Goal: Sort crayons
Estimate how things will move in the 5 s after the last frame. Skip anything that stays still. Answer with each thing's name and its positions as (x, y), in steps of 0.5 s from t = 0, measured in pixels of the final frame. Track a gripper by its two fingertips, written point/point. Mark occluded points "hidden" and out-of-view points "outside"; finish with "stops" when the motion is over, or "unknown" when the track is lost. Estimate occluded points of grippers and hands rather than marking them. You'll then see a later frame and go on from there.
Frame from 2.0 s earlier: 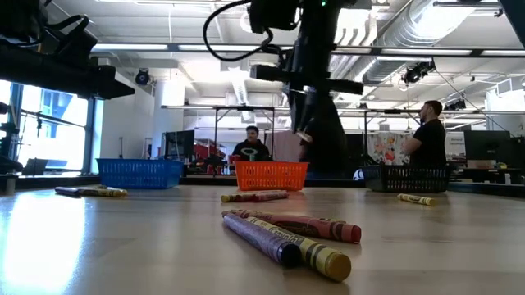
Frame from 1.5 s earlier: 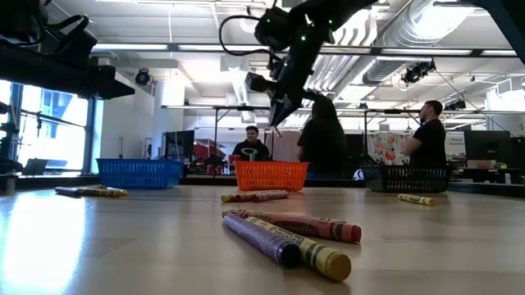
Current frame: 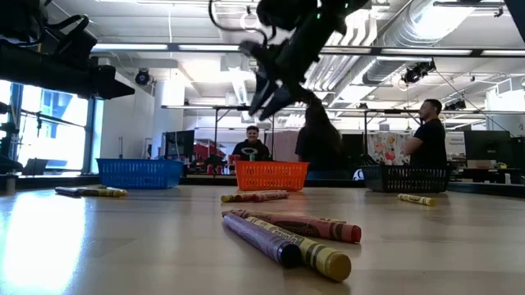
purple crayon: hidden hidden hidden hidden hidden hidden hidden hidden hidden (302, 78) (268, 107)
robot's right gripper: (250, 114)/(257, 119) (262, 100)/(273, 107) (269, 87)/(288, 104) (453, 149)/(475, 165) outside outside outside outside (462, 82)/(460, 83) (292, 74)/(293, 74) (256, 104)/(257, 104)

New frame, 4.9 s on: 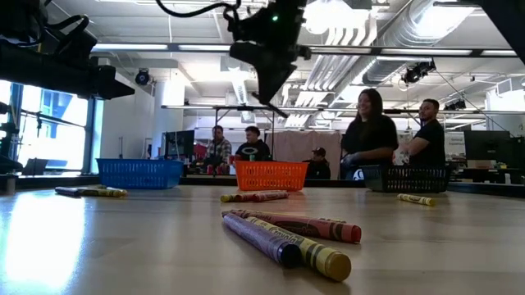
purple crayon: (270, 106) (258, 114) (234, 105) (202, 105) (177, 119) (164, 133) (165, 141) hidden hidden hidden hidden
robot's right gripper: (263, 102)/(264, 102) (253, 109)/(253, 109) (229, 99)/(230, 100) (197, 99)/(198, 99) (168, 103)/(168, 103) (163, 130)/(164, 130) (160, 122)/(165, 125) (182, 101)/(186, 105) (268, 125)/(275, 128) (293, 124)/(300, 125) (315, 142)/(325, 144)

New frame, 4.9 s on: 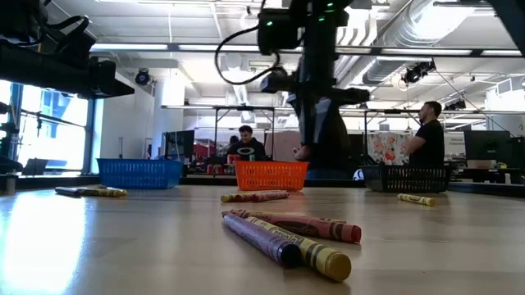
yellow crayon: (416, 199) (416, 199) (416, 199) (414, 199) (387, 158) (332, 121) (286, 124) (269, 135) (265, 138) (264, 148) hidden
robot's right gripper: (306, 141)/(315, 142) (390, 169)/(403, 169) (415, 204)/(429, 204) (418, 208)/(419, 209) (395, 175)/(397, 175) (317, 111)/(318, 112) (281, 120)/(282, 121) (263, 130)/(264, 131) (269, 140)/(270, 141) (263, 139)/(268, 142) (293, 119)/(300, 123)

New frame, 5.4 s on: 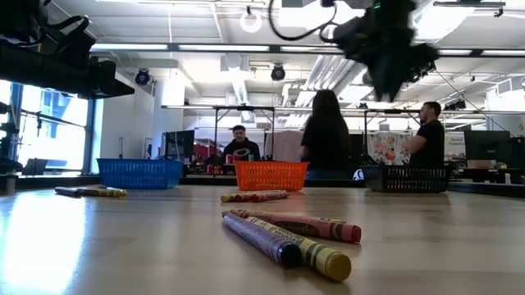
red crayon: hidden hidden hidden hidden hidden hidden hidden hidden (456, 147) (404, 136) (390, 138)
robot's right gripper: (383, 101)/(392, 103) outside outside outside outside outside outside outside (464, 151)/(463, 151) (389, 133)/(389, 133) (389, 140)/(390, 140)

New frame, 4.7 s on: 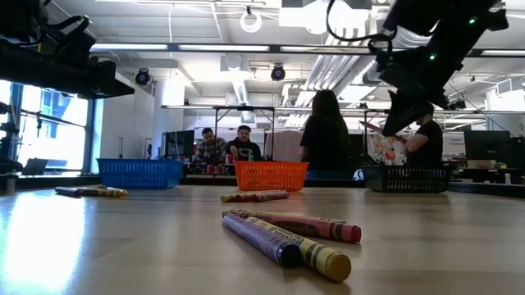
red crayon: (383, 132) (395, 142) (404, 145) hidden hidden hidden hidden hidden hidden hidden hidden
robot's right gripper: (385, 136)/(385, 136) (396, 144)/(397, 144) (405, 146)/(407, 146) (401, 149)/(410, 148) (386, 143)/(394, 148) (469, 112)/(475, 126) outside outside outside outside outside

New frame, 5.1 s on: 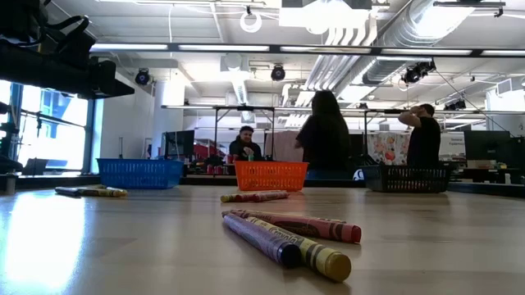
red crayon: hidden hidden hidden (478, 146) (428, 115) (418, 129) hidden hidden hidden hidden hidden
robot's right gripper: outside outside outside (462, 130)/(462, 130) (422, 107)/(422, 107) (405, 124)/(405, 124) (405, 151)/(405, 151) (397, 157)/(397, 156) (413, 128)/(416, 128) (512, 95)/(514, 98) outside

